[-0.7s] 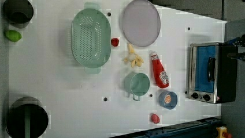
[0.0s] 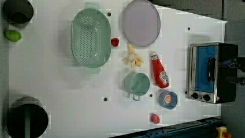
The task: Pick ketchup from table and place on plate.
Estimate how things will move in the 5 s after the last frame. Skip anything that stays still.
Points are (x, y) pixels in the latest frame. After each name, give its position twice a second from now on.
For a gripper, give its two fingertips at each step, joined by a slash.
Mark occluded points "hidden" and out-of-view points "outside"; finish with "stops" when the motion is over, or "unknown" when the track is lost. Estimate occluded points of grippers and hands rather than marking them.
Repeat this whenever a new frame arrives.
red ketchup bottle: (160, 71) (160, 71) (160, 71) (160, 71) (161, 70) (169, 69) (188, 62) (207, 44) (194, 25) (169, 23) (159, 22)
black robot gripper: (218, 65)/(227, 79) (193, 70)/(199, 79) (169, 76)/(172, 78) (157, 79)/(161, 79) (153, 79)/(157, 80) (160, 80)/(163, 81) (177, 74)/(182, 75) (194, 59)/(199, 59) (182, 39)/(187, 38) (159, 35)/(163, 34) (151, 32)/(158, 31)

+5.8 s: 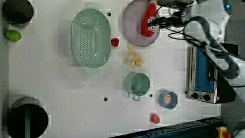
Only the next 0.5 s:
black robot gripper: (148, 25)/(159, 26) (201, 25)/(213, 24)

